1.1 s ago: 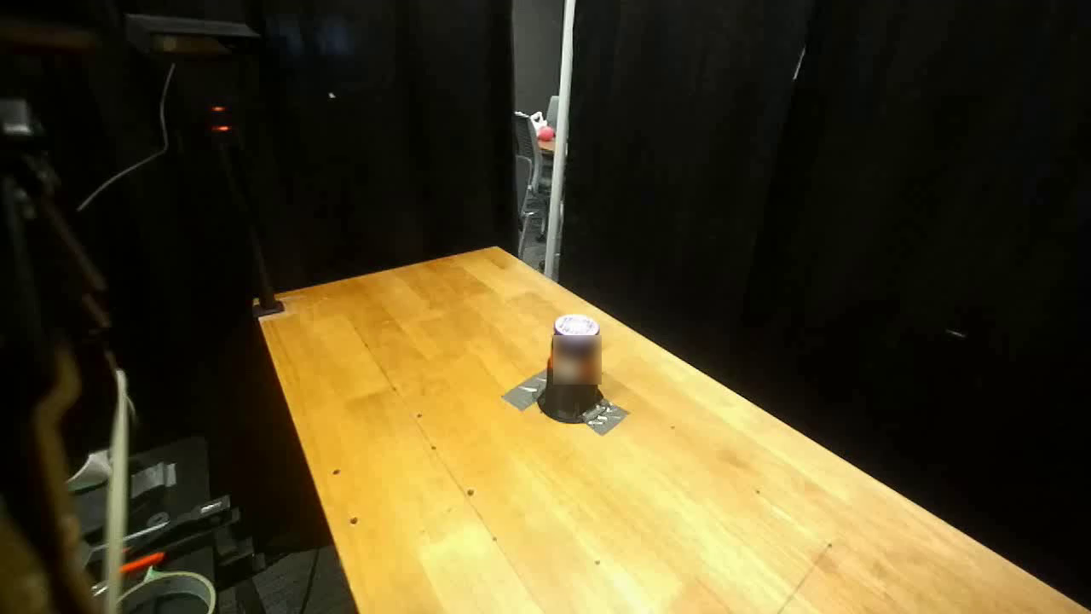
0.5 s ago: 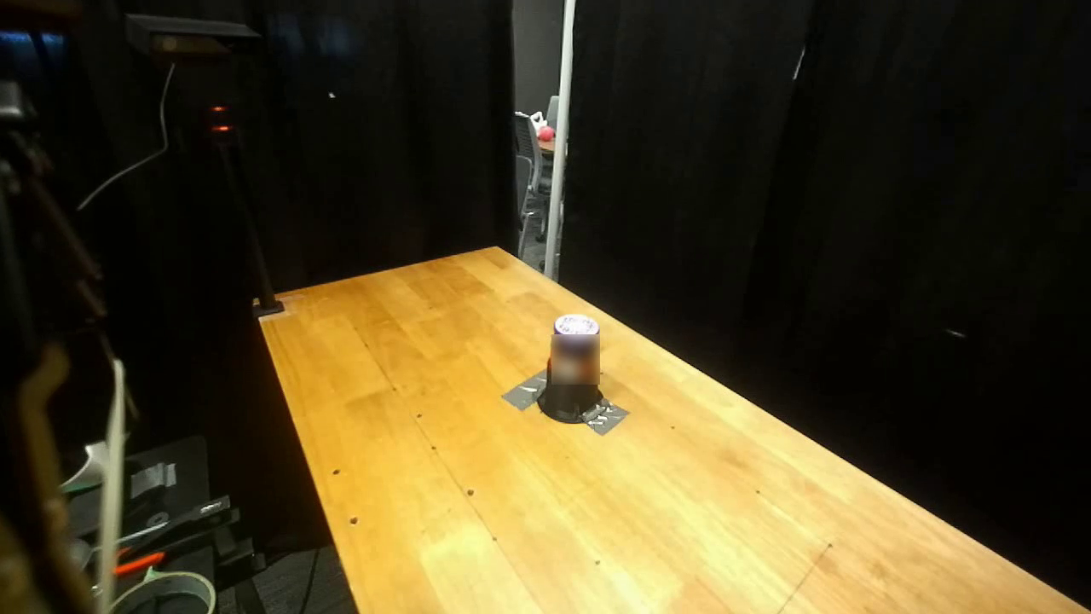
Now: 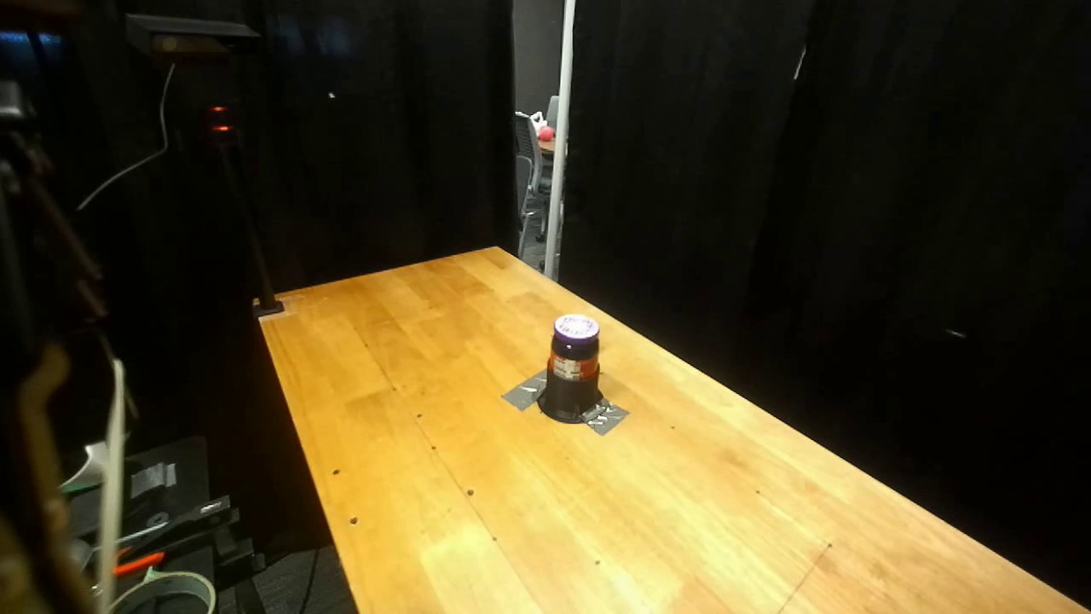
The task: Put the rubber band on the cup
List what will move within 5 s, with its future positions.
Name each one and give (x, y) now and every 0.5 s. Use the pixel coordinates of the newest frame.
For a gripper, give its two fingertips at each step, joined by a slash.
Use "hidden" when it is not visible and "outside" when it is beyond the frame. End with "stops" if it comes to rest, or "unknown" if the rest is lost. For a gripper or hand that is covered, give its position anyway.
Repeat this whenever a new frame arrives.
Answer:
pale rubber band: (109, 491) (150, 448) (355, 258) (467, 247) (523, 260) (556, 272) (582, 294) (600, 316) (598, 326) (593, 329) (582, 334)
gripper: outside/(92, 455) (222, 513)/(177, 380) (399, 314)/(332, 278) (504, 280)/(447, 262) (553, 286)/(501, 269) (582, 294)/(534, 277) (607, 317)/(561, 299) (625, 339)/(578, 320) (624, 350)/(578, 330) (619, 355)/(574, 334) (604, 363)/(560, 339)

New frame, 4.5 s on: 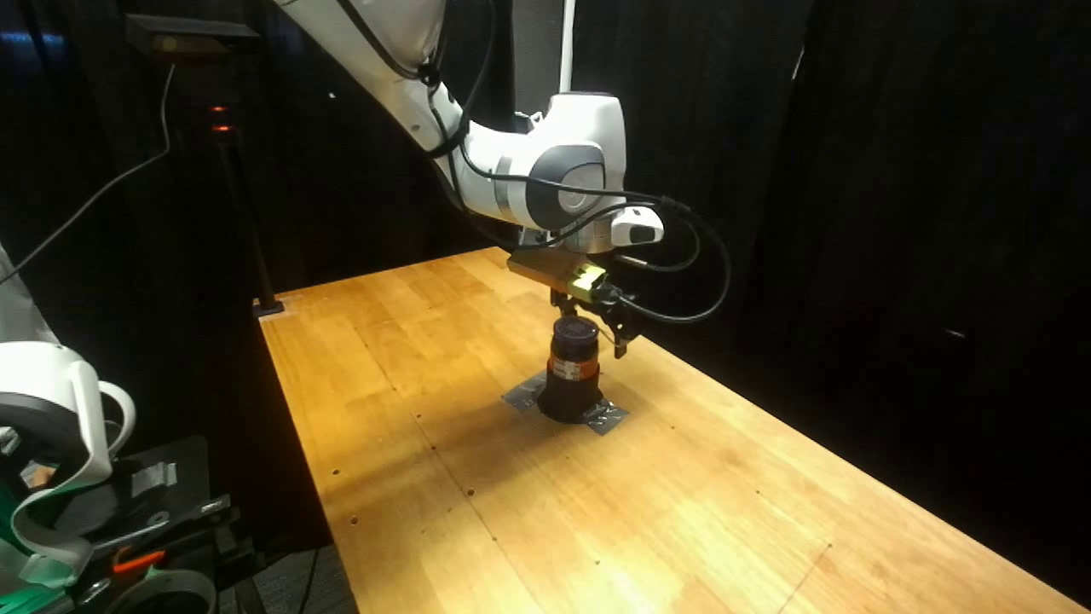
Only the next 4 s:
pale rubber band: (593, 329) (583, 333) (573, 338) (568, 338) (565, 343) (558, 346) (537, 347) (515, 346) (499, 346)
gripper: (620, 355)/(575, 334) (604, 363)/(561, 339) (596, 366)/(553, 339) (586, 372)/(545, 338) (572, 396)/(532, 357) (556, 399)/(534, 379) (538, 374)/(537, 374) (524, 355)/(523, 354) (519, 341)/(518, 341)

